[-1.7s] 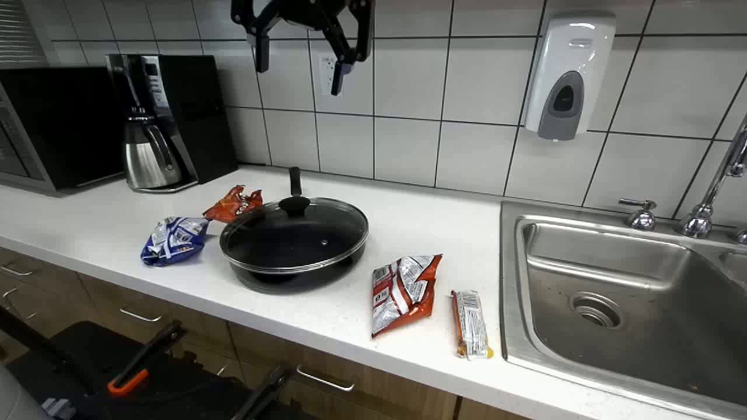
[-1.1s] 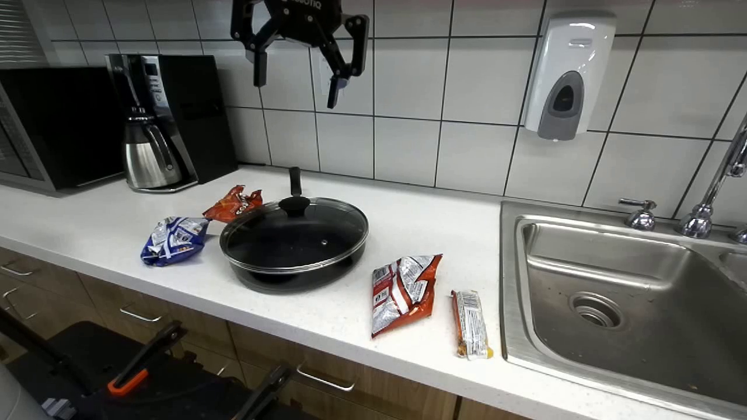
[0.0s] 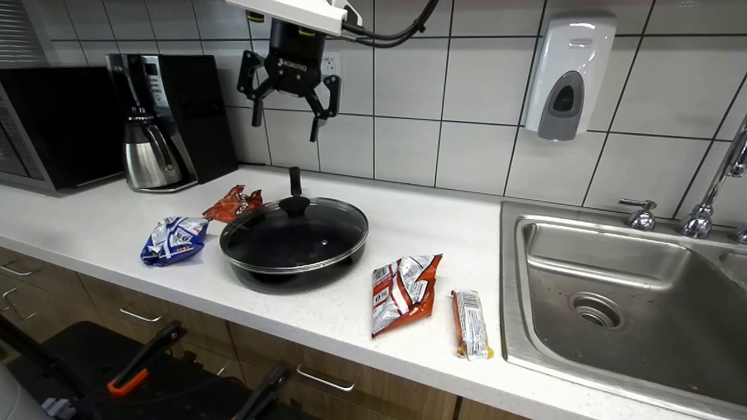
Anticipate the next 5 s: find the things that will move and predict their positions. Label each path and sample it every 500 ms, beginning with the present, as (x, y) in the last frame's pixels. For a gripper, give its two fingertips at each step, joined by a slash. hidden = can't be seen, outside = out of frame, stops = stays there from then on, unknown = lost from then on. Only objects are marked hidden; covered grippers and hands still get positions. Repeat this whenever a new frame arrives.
gripper: (313, 141)/(260, 128) (304, 150)/(257, 140) (306, 155)/(260, 144) (306, 160)/(259, 149) (310, 177)/(262, 168) (315, 187)/(268, 181) (318, 195)/(274, 191) (311, 201)/(269, 199) (310, 208)/(267, 206) (308, 212)/(266, 209) (305, 216)/(276, 214)

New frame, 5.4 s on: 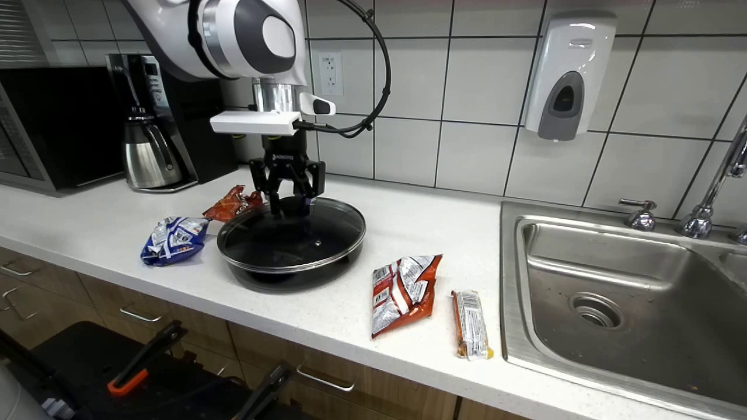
glass lid with black knob: (292, 233) (297, 225) (302, 218) (314, 210) (357, 204) (393, 200) (422, 197) (438, 202) (447, 212) (445, 219) (444, 222)
gripper: (305, 216)/(277, 214) (305, 216)/(277, 213) (308, 205)/(281, 203) (324, 194)/(297, 191) (368, 187)/(340, 183) (405, 185)/(377, 180) (434, 182)/(407, 177) (454, 190)/(427, 184) (460, 202)/(434, 196) (458, 210)/(432, 204) (456, 213)/(431, 207)

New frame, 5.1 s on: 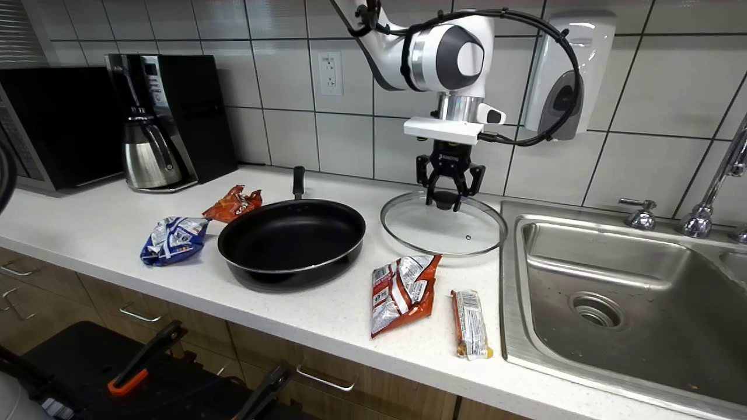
gripper: (456, 213)/(431, 207) (454, 216)/(429, 210) (460, 212)/(427, 205) (467, 194)/(429, 186) (449, 183)/(408, 173) (419, 197)/(373, 183) (396, 232)/(347, 214) (395, 260)/(344, 242) (413, 268)/(359, 252) (415, 278)/(362, 263) (404, 288)/(372, 278)

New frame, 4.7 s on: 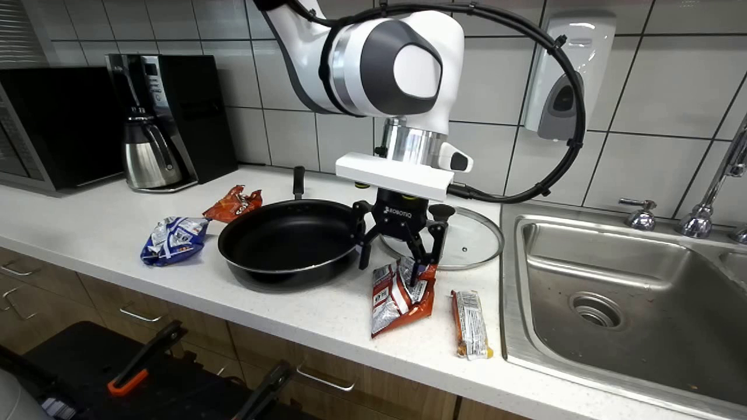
red and silver chip bag: (403, 293) (403, 287) (404, 281) (399, 265) (386, 229) (359, 207) (338, 214) (326, 232) (324, 246) stops
gripper: (412, 284)/(364, 270) (397, 287)/(380, 282) (391, 283)/(390, 283) (397, 254)/(396, 254) (384, 216)/(384, 216) (350, 200)/(349, 199) (325, 202)/(325, 202) (318, 223)/(318, 223) (314, 247)/(314, 247) (315, 250)/(315, 250) (326, 251)/(302, 247)

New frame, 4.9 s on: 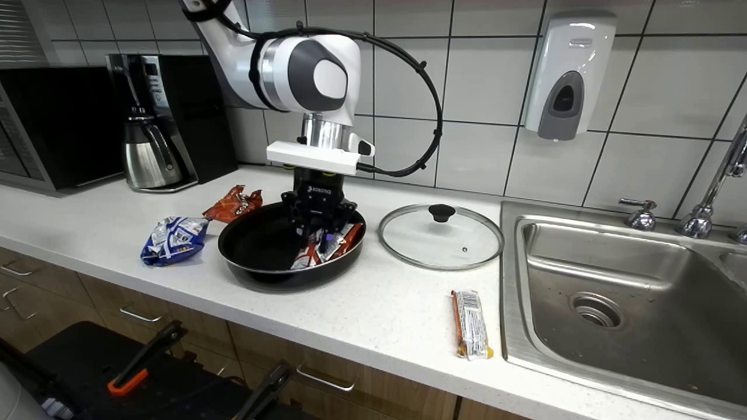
gripper: (323, 252)/(305, 249) (335, 244)/(293, 237) (336, 235)/(291, 229) (332, 219)/(288, 214) (315, 203)/(271, 199) (285, 193)/(240, 190) (254, 185)/(210, 182) (227, 184)/(184, 181) (211, 196)/(170, 193) (195, 200)/(151, 197) (185, 210)/(140, 207)

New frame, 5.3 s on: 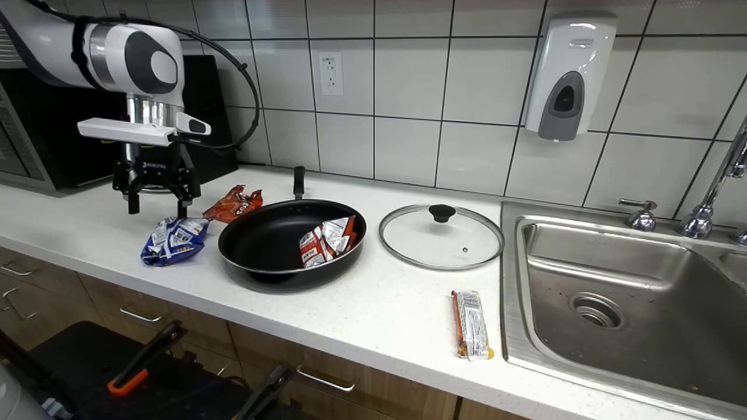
blue and silver chip bag: (175, 240) (175, 240) (174, 240) (169, 241) (170, 235) (173, 228) (184, 210) (197, 197) (220, 205) (237, 217) (249, 230)
gripper: (182, 217)/(137, 213) (183, 225)/(137, 221) (181, 231)/(142, 227) (169, 235)/(156, 233) (165, 234)/(165, 234) (166, 221)/(165, 221) (170, 198)/(170, 198) (193, 190)/(192, 190) (215, 195)/(215, 195) (233, 210)/(232, 210) (244, 222)/(243, 222)

